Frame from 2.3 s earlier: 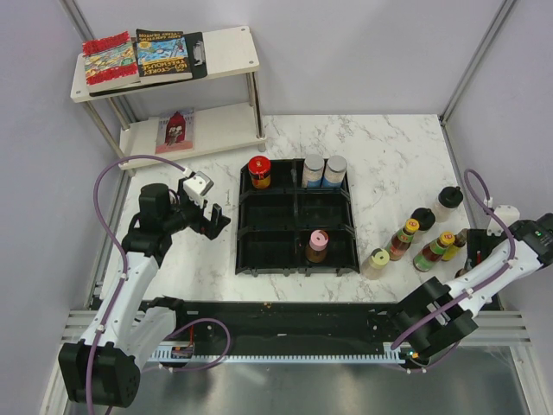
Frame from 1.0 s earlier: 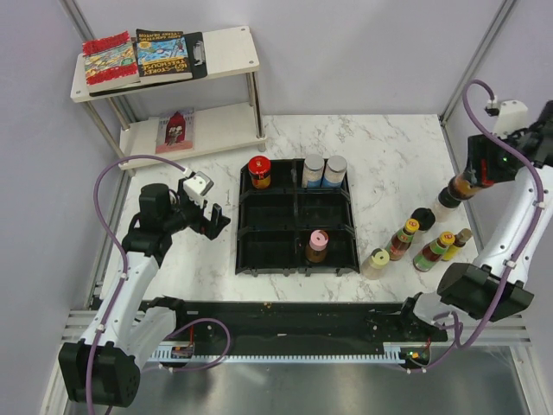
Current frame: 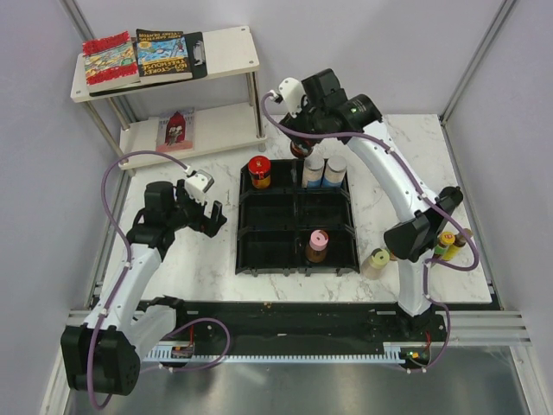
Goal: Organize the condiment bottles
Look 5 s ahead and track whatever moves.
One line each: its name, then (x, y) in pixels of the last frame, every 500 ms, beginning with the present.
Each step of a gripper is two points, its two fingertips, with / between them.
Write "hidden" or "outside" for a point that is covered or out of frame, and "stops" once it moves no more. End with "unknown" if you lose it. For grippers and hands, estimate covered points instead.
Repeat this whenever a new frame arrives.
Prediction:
red-lidded sauce jar: (302, 144) (287, 152) (281, 164) (281, 173) stops
yellow-capped sauce bottle with red label: (401, 239) hidden hidden hidden hidden (401, 239) (401, 239) (401, 239) (401, 240) (401, 239) (381, 216)
robot's right gripper: (298, 144)/(314, 124) (284, 155)/(298, 137) (276, 170)/(289, 153) (277, 182)/(289, 166) (277, 174)/(292, 151) (368, 180)/(389, 155) (383, 237)/(394, 210) (396, 236)/(409, 213) (398, 244)/(407, 228) (402, 242)/(408, 231) (392, 202)/(398, 190)

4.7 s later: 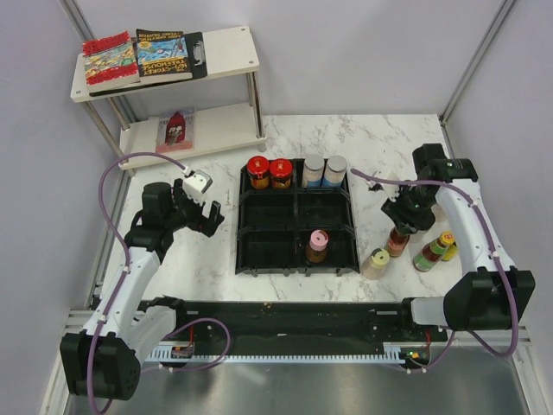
yellow-capped sauce bottle with red label: (400, 236) (362, 198) (316, 195) (289, 199) (282, 202) stops
small yellow-label bottle: hidden hidden hidden hidden hidden hidden hidden (173, 208) (173, 208) (174, 209) (185, 212)
robot's left gripper: (199, 202)/(223, 217) (199, 202)/(223, 217) (198, 203)/(222, 217) (196, 203)/(221, 217) (197, 203)/(221, 217) (196, 202)/(220, 216) (178, 197)/(205, 207) (155, 180)/(186, 187) (153, 191)/(180, 197) (167, 200)/(182, 203) (179, 203)/(189, 207)
robot's right gripper: (400, 233)/(405, 221) (362, 195)/(367, 182) (315, 191)/(317, 177) (286, 195)/(287, 182) (280, 205)/(281, 193) (281, 210)/(286, 183) (352, 167)/(373, 141) (417, 200)/(444, 177) (430, 215)/(458, 192) (436, 220)/(464, 197) (442, 219)/(472, 198)

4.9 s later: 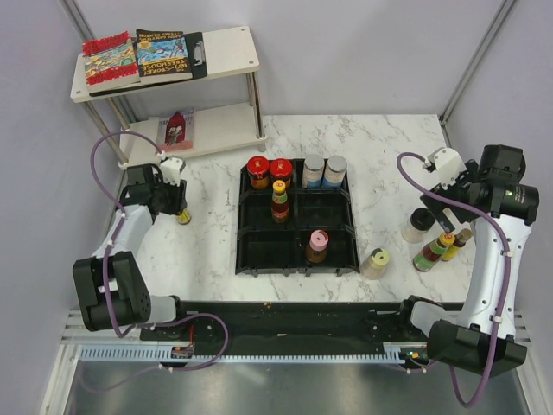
small yellow-label bottle: (180, 210) (222, 225) (240, 238) (254, 243) (263, 241) stops
robot's left gripper: (175, 201)/(186, 204) (220, 213)/(227, 223) (243, 233)/(248, 243) (257, 238)/(261, 249) (266, 233)/(271, 244) (263, 232)/(270, 249) (260, 228)/(270, 253) (259, 225)/(270, 251) (257, 224)/(268, 250) stops
robot's right gripper: (441, 220)/(470, 198) (457, 222)/(487, 202) (465, 229)/(494, 206) (457, 242)/(477, 215) (452, 252)/(464, 223) (446, 251)/(454, 220) (442, 250)/(448, 220) (438, 233)/(452, 203) (428, 228)/(452, 209) (426, 243)/(452, 229) (428, 252)/(451, 238)

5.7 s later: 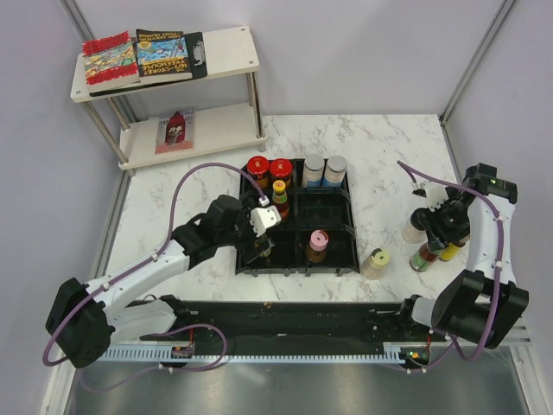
yellow-capped sauce bottle with green label: (429, 252) (436, 248) (416, 228) (383, 194) (330, 168) (286, 173) (268, 177) (258, 182) (257, 186) (257, 192) (257, 198)
robot's left gripper: (254, 221)/(267, 248) (254, 219)/(267, 246) (242, 203)/(258, 230) (236, 199)/(252, 226) (216, 195)/(237, 219) (200, 193)/(224, 215) (200, 196)/(224, 217) (201, 198)/(225, 218) (201, 198)/(224, 218) (203, 201)/(226, 221) (205, 203)/(227, 223)
robot's right gripper: (430, 249)/(440, 243) (438, 245)/(448, 239) (417, 228)/(426, 220) (387, 191)/(395, 182) (337, 164)/(343, 153) (284, 182)/(286, 168) (268, 178)/(270, 164) (258, 183)/(260, 169) (253, 194)/(254, 181) (258, 182)/(260, 170) (253, 189)/(255, 177)

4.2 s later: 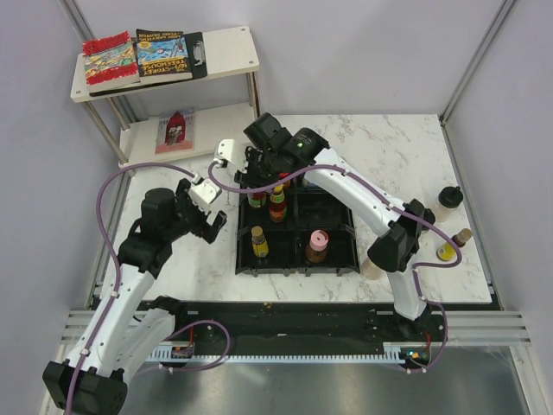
yellow-capped sauce bottle with green label: (257, 188) (257, 194) (257, 200) (260, 206) stops
shaker with flat black lid: (417, 225) (417, 225) (417, 225) (417, 225) (417, 225) (417, 225) (417, 225) (417, 225) (417, 225) (417, 226) (385, 199)
robot's right gripper: (255, 189)/(257, 176) (255, 183)/(258, 171) (255, 196)/(257, 185) (259, 206)/(261, 195) (252, 207)/(256, 180) (308, 124)/(334, 90) (383, 214)/(403, 188) (413, 215)/(440, 201) (407, 221)/(432, 210) (410, 225)/(427, 218) (393, 206)/(409, 194)

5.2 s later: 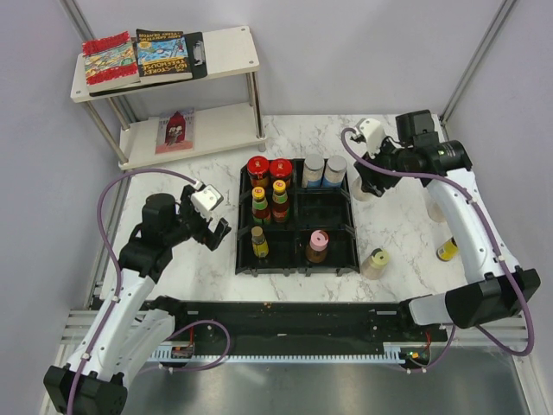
shaker with flat black lid: (366, 184) (327, 198) (310, 207) stops
shaker with black spout lid: (445, 204) (445, 204) (445, 204) (445, 204) (445, 204) (445, 204) (445, 204) (445, 204) (440, 201) (400, 185) (339, 188)
robot's right gripper: (364, 187)/(377, 171) (322, 200)/(332, 183) (307, 208)/(316, 192) (302, 225)/(313, 202) (345, 173)/(368, 152) (436, 185)/(469, 178) (443, 194)/(473, 189) (436, 200)/(462, 197) (436, 203)/(456, 200) (393, 180)/(412, 170) (333, 192)/(347, 175)

